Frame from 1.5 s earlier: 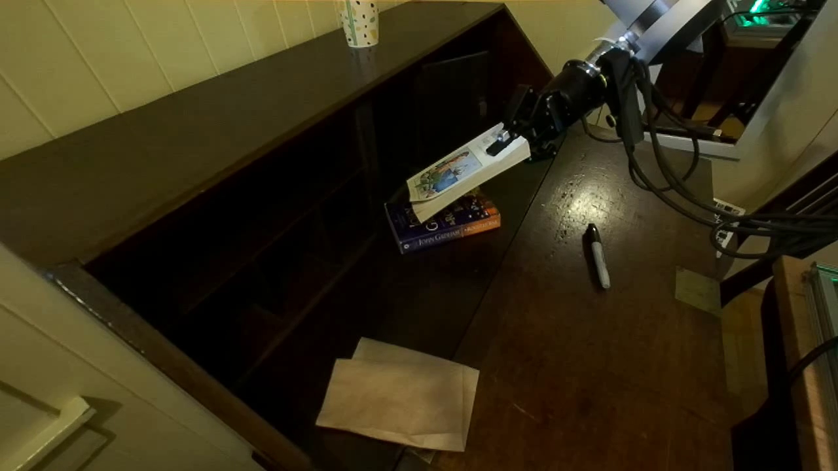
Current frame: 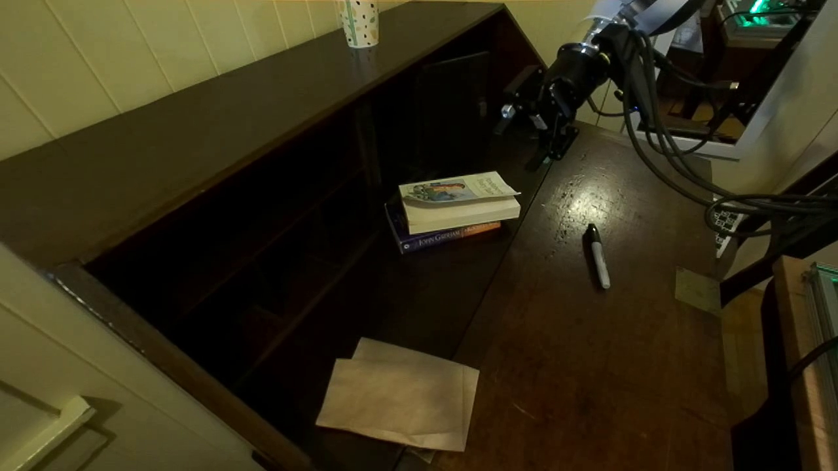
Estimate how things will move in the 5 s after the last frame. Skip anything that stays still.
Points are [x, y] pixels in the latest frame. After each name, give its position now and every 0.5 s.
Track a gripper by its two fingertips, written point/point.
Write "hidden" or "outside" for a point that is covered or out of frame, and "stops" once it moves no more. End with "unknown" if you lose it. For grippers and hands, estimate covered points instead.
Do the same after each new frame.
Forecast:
gripper: [529, 171]/[500, 137] [527, 137]/[497, 108] [515, 121]/[486, 111] [504, 119]/[475, 116] [491, 131]/[470, 134] [480, 139]/[470, 150] [463, 154]/[461, 160] [453, 163]/[453, 164] [449, 170]/[449, 171] [440, 178]/[440, 178] [438, 179]/[438, 179]

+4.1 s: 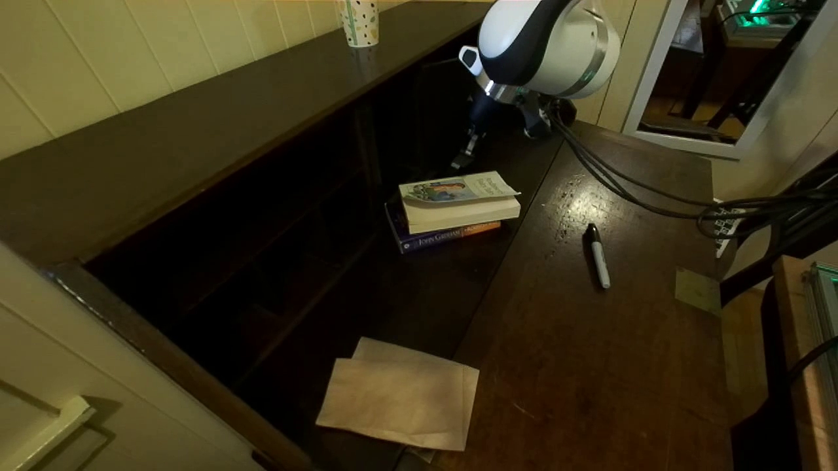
white illustrated paperback book: [460, 201] [456, 205] [457, 205] [457, 206] [458, 213] [462, 228] [464, 243] [465, 252] [468, 260] stops
purple and orange paperback book: [443, 220] [441, 225] [441, 225] [441, 225] [442, 228] [445, 239] [446, 252] [447, 263] [451, 271] stops
gripper: [448, 172]/[448, 172] [440, 178]/[440, 178] [438, 178]/[438, 179] [435, 174]/[435, 174] [438, 191]/[438, 191] [440, 207]/[440, 207] [441, 219]/[441, 219] [435, 227]/[435, 227] [443, 235]/[443, 235] [434, 207]/[433, 207] [435, 137]/[433, 138]

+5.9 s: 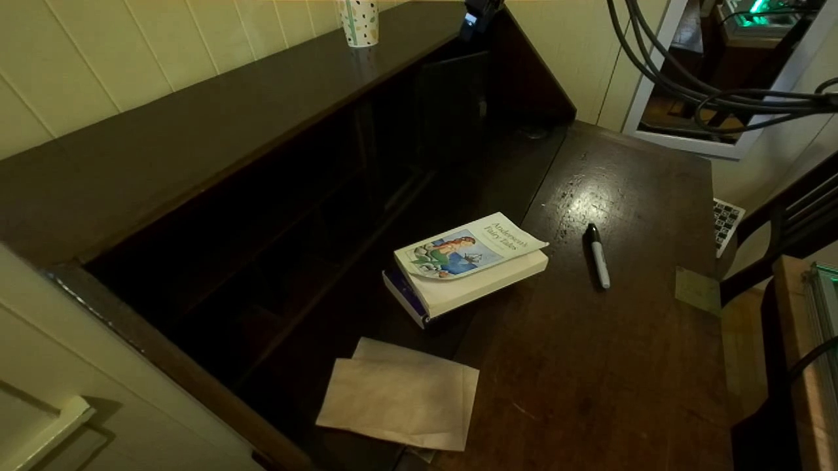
small dark wooden cabinet door: [453, 111] [453, 111] [453, 111] [454, 113] [455, 116] [458, 122] [440, 132] [427, 135] [417, 135] [407, 135] [405, 135]
gripper: [480, 29]/[465, 39] [489, 22]/[483, 38] [489, 32]/[488, 52] [479, 48]/[482, 69] [475, 64]/[478, 82] [473, 84]/[479, 90] [451, 94]/[454, 94] [419, 123]/[423, 124] [398, 127]/[403, 131] [398, 115]/[398, 117] [433, 79]/[422, 79]

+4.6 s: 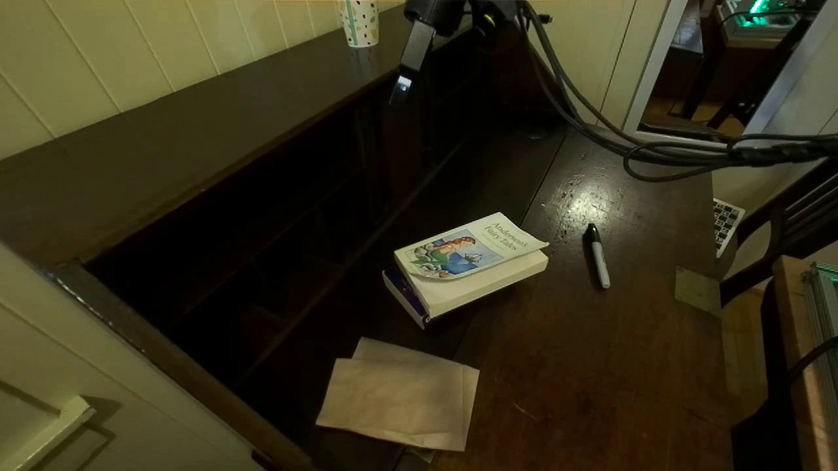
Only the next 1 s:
gripper: [400, 107]/[398, 107] [444, 73]/[431, 75] [488, 49]/[478, 59]

